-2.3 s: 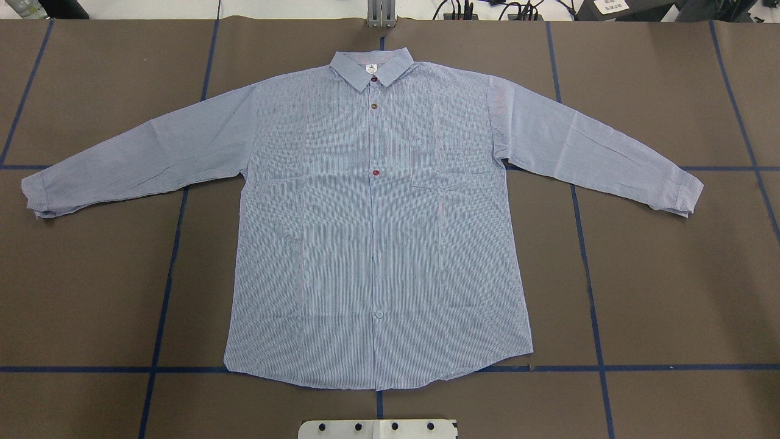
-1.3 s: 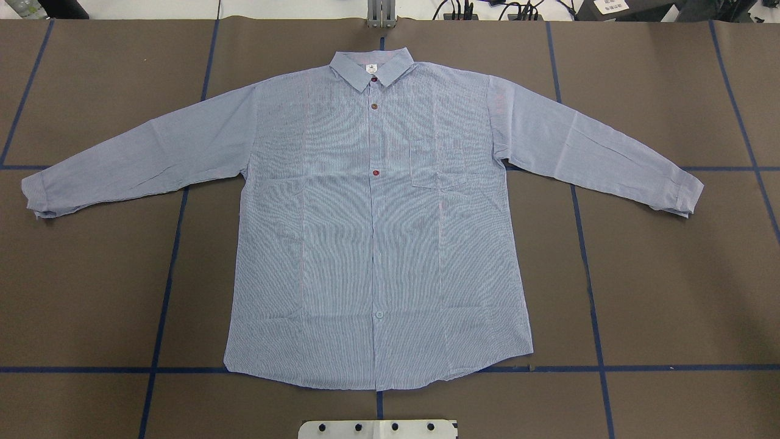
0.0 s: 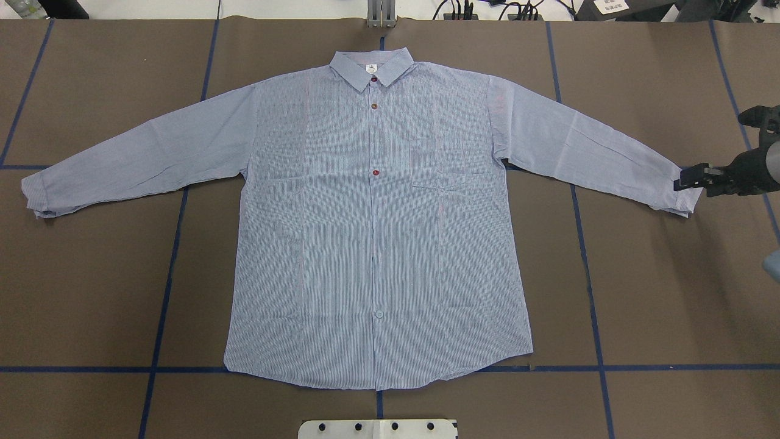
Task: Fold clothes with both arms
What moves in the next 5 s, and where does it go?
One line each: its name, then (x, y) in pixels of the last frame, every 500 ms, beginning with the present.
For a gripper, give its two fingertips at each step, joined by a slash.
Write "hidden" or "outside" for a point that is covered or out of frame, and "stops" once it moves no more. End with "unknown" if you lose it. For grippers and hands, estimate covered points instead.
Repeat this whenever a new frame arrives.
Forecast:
light blue striped shirt: (370, 213) (370, 213) (371, 213) (371, 213) (368, 214) (363, 214) (357, 215) (353, 217) stops
robot's right gripper: (675, 186)/(706, 192) (669, 198)/(697, 203) (669, 204)/(696, 209) (673, 206)/(689, 209) (672, 202)/(674, 203) (634, 172)/(635, 172) (544, 127)/(545, 127) (430, 106)/(431, 107) (363, 116)/(364, 116) (336, 136)/(338, 136) (304, 136)/(321, 139)

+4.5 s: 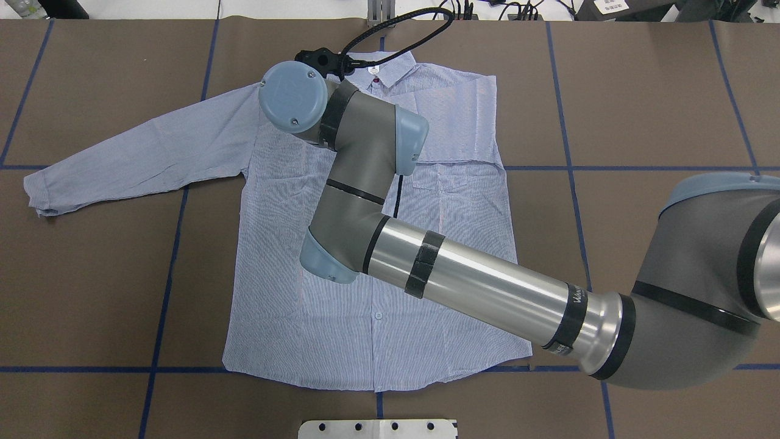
robot's left gripper: outside outside outside outside outside outside outside outside/(3, 183) (9, 202)/(48, 203) (31, 208)/(66, 209) (38, 212)/(60, 211)
robot's right gripper: (335, 136)/(336, 136) (301, 136)/(320, 139) (276, 123)/(322, 130) (320, 97)/(367, 101) (416, 87)/(466, 85) (556, 104)/(605, 95) (690, 142)/(738, 127) (727, 152)/(774, 137) stops

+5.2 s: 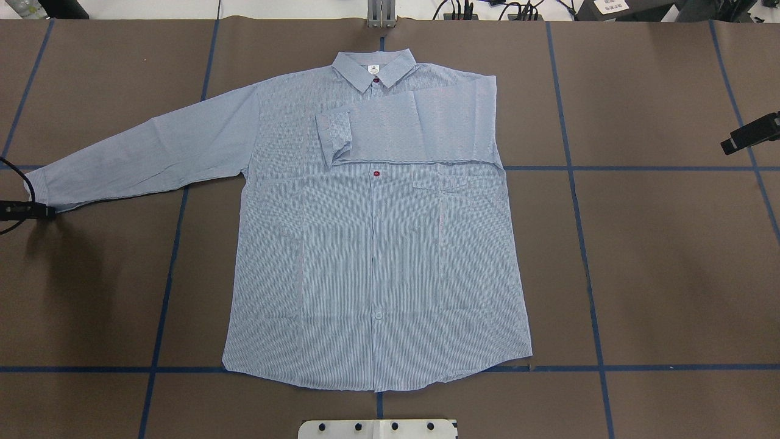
light blue striped shirt: (350, 220) (350, 219) (350, 218) (359, 220) (368, 223) (374, 225) stops
robot's left gripper: (41, 213)/(55, 213) (47, 210)/(51, 210) (56, 193)/(57, 193) (108, 147)/(109, 147) (245, 131)/(246, 131) (354, 133)/(355, 133) (413, 140)/(414, 139) (433, 168)/(436, 167) (436, 195)/(483, 183) (360, 221)/(413, 218) (283, 248)/(337, 247)
robot's right gripper: (726, 148)/(773, 133) (725, 147)/(772, 132) (725, 147)/(771, 132) (725, 146)/(771, 132) (724, 147)/(771, 133) (723, 147)/(770, 133) (720, 144)/(767, 130) (718, 143)/(765, 130) (713, 141)/(760, 130) (646, 166)/(697, 165) (572, 246)/(626, 250)

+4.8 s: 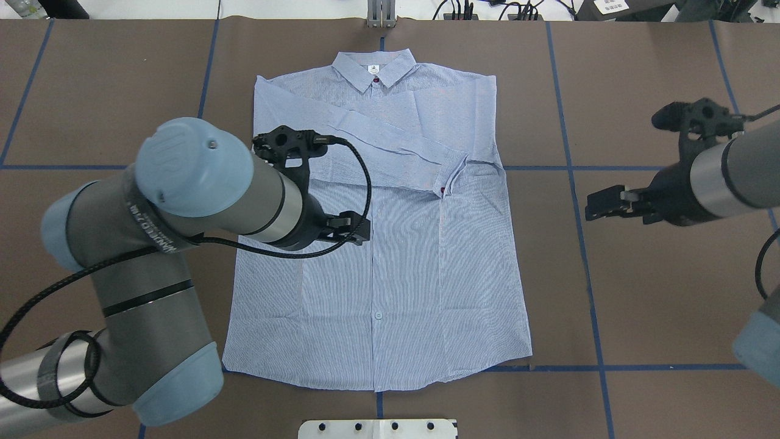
robot's left gripper: (306, 239)/(360, 238) (260, 287)/(314, 286) (239, 343)/(291, 341) (215, 349)/(265, 348) (222, 349)/(263, 348) (223, 349)/(255, 349) (218, 349)/(247, 349) (223, 349)/(244, 350) (224, 350)/(245, 350) (224, 354)/(243, 355) (221, 355)/(237, 356)
robot's right gripper: (590, 214)/(643, 217) (553, 305)/(607, 312) (553, 355)/(607, 360) (552, 359)/(605, 365) stops

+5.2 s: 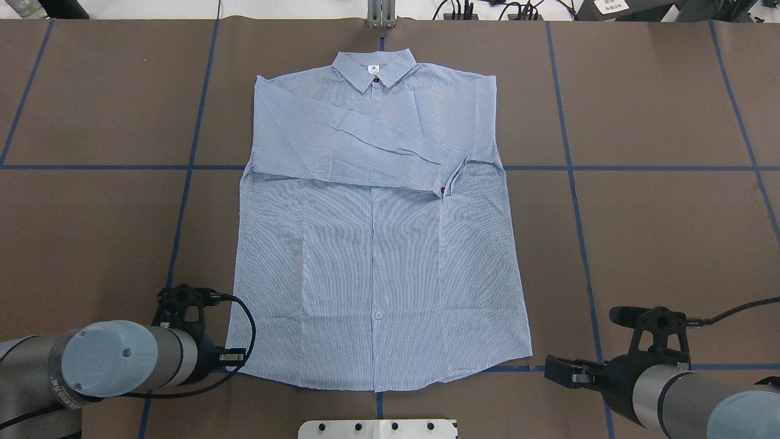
robot's right gripper: (550, 362)/(602, 366) (550, 362)/(602, 366) (550, 362)/(602, 367) (548, 364)/(600, 370) (539, 361)/(584, 367) (516, 353)/(540, 356) (522, 345)/(538, 347) stops

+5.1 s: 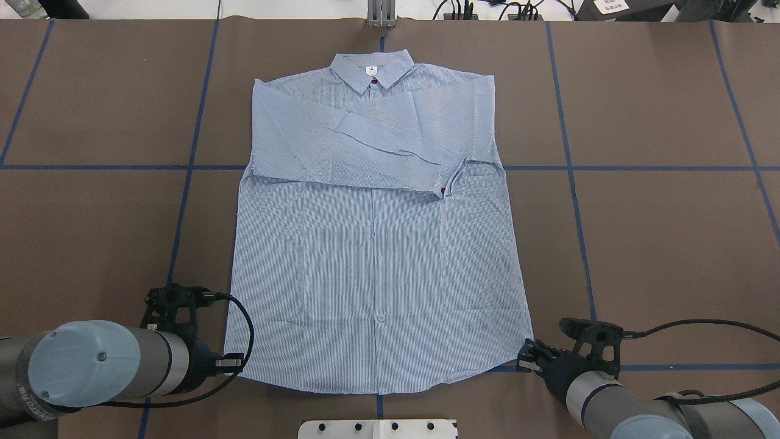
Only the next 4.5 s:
light blue striped shirt: (377, 229) (377, 229) (377, 232) (380, 264) (382, 283) (380, 251) (379, 219) (377, 202) stops
robot's left gripper: (227, 363)/(228, 363) (227, 363)/(228, 363) (229, 364)/(230, 364) (229, 389)/(230, 389) (204, 418)/(205, 418) (229, 298)/(229, 298) (231, 178)/(232, 178) (234, 141)/(235, 141) (236, 145)/(236, 144) (242, 155)/(242, 155)
robot's right gripper: (526, 343)/(536, 344) (524, 343)/(530, 344) (525, 339)/(526, 339) (540, 358)/(540, 359) (578, 365)/(578, 365) (524, 263)/(524, 263) (514, 162)/(514, 162) (502, 129)/(502, 129) (498, 133)/(499, 133) (496, 134)/(497, 134)

